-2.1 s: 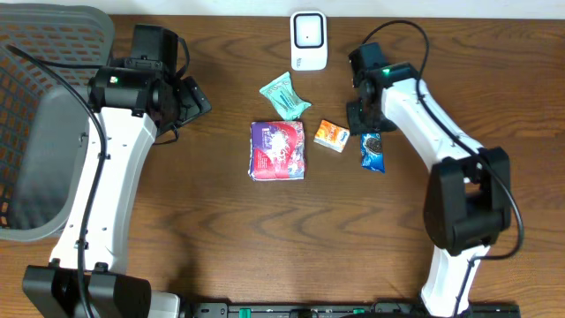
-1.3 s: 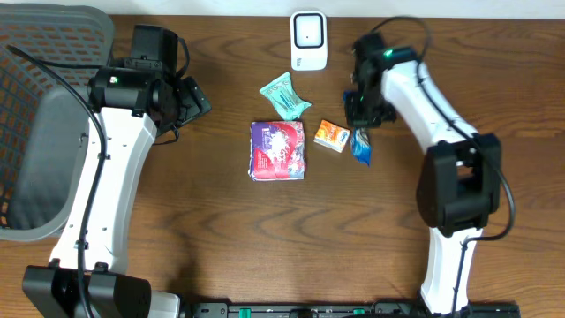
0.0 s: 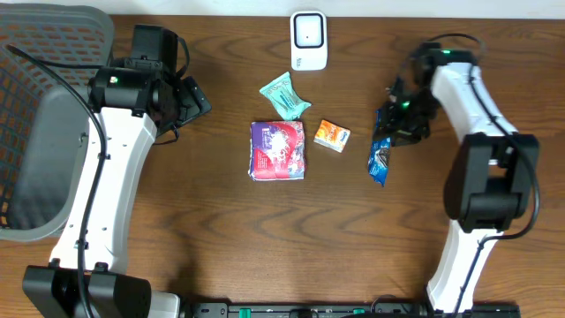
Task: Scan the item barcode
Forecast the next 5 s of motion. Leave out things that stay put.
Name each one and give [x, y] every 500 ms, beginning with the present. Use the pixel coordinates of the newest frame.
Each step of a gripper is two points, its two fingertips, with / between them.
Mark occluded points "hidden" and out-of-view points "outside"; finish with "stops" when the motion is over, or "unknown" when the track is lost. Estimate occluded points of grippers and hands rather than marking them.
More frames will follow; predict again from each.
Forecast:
blue Oreo cookie pack: [380, 148] [381, 148] [381, 149] [371, 145] [370, 145] [390, 155] [390, 155] [381, 150] [360, 142] [355, 141] [351, 141]
robot's right gripper: [377, 140]/[391, 144] [381, 131]/[403, 132] [378, 138]/[396, 138] [370, 150]/[370, 150] [374, 137]/[374, 137] [419, 153]/[429, 160] [392, 135]/[415, 141] [387, 140]/[401, 145] [362, 120]/[368, 123] [346, 128]/[375, 140] [355, 135]/[355, 135]

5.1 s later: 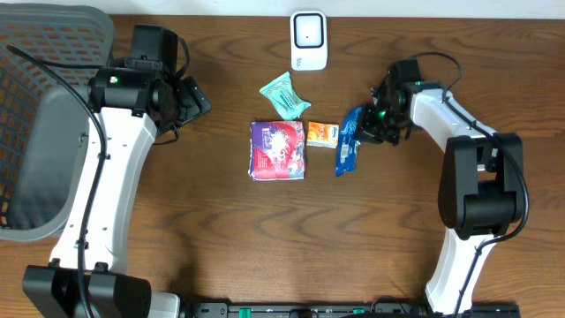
blue Oreo cookie pack: [350, 140] [358, 139] [366, 137] [367, 138] [385, 120] [389, 134] [391, 139] [391, 139] [392, 141] [393, 143] [383, 140]
robot's right gripper: [356, 136]/[356, 136] [371, 112]/[371, 112] [363, 128]/[402, 136] [359, 149]/[361, 150] [399, 126]/[399, 126] [376, 153]/[388, 150] [370, 119]/[405, 116] [400, 117]/[436, 130] [390, 117]/[412, 132] [392, 132]/[392, 132] [399, 124]/[399, 124]

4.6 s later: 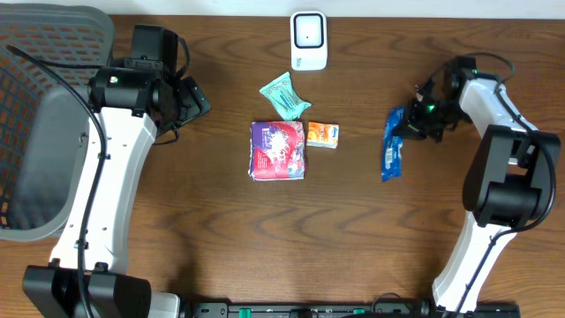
blue Oreo cookie pack: [393, 143] [380, 139] [375, 138] [372, 139] [369, 137] [359, 133] [327, 70] [305, 21] [332, 27] [423, 57] [532, 108]
robot's right gripper: [396, 133]/[396, 133] [391, 122]/[391, 122] [353, 131]/[378, 126] [375, 107]/[404, 107] [364, 139]/[372, 139] [354, 128]/[354, 128] [329, 59]/[329, 59] [302, 5]/[302, 5] [316, 10]/[316, 10] [456, 33]/[456, 33] [532, 87]/[558, 104]

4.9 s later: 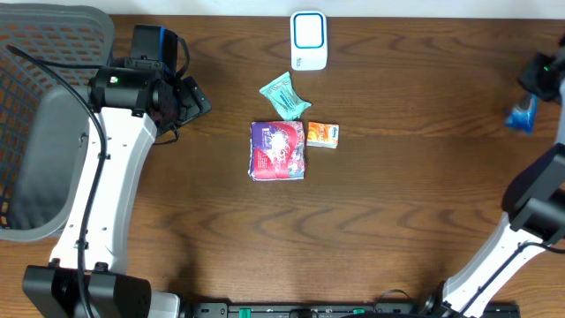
blue Oreo cookie pack: [528, 103] [548, 127] [556, 136] stops
small orange packet: [322, 135] [322, 135] [322, 135] [322, 135] [322, 135] [322, 135] [322, 135] [322, 135] [324, 133] [326, 131] [335, 125]
robot's right gripper: [532, 82]/[540, 86] [517, 87]/[552, 111] [440, 55]/[467, 73] [347, 107]/[376, 114] [322, 120]/[344, 119] [320, 144]/[345, 150] [322, 141]/[333, 146] [307, 148]/[318, 155] [314, 136]/[325, 148] [320, 138]/[329, 150] [350, 121]/[353, 124]

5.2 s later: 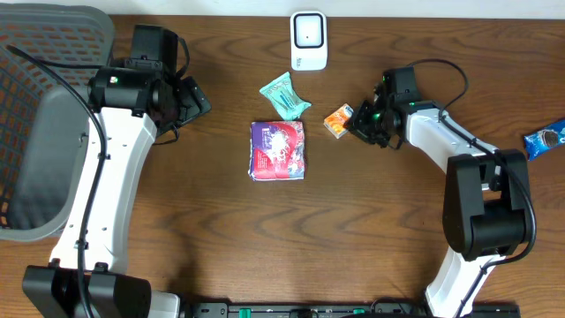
small orange packet: [340, 121] [340, 121] [337, 119] [327, 125] [323, 123] [309, 121] [330, 22] hidden hidden [515, 83] [531, 117]
robot's right gripper: [345, 127]/[351, 131] [344, 118]/[354, 126] [342, 123]/[343, 124] [332, 127]/[332, 127] [326, 125]/[326, 125] [316, 119]/[316, 119] [343, 26]/[343, 26] [322, 26]/[322, 26] [378, 25]/[378, 25] [528, 85]/[529, 85] [505, 93]/[543, 111]

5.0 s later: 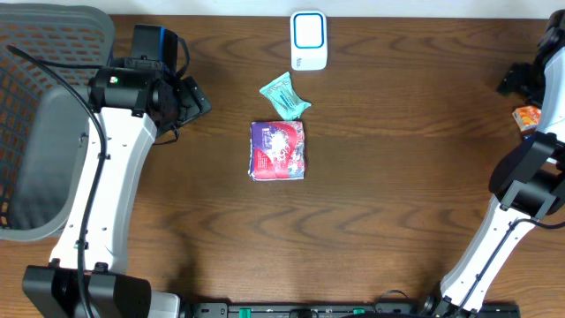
teal wrapped packet: [285, 96] [285, 96] [285, 96] [286, 97] [328, 104] hidden hidden [370, 126] [370, 126] [362, 121] [348, 111]
robot's right gripper: [505, 93]/[543, 111] [385, 65]/[408, 80] [282, 84]/[315, 84] [293, 111]/[293, 111] [340, 111]/[340, 111] [388, 109]/[388, 109] [346, 136]/[362, 130] [346, 122]/[380, 114] [364, 117]/[390, 123] [362, 127]/[362, 127] [336, 108]/[336, 109]

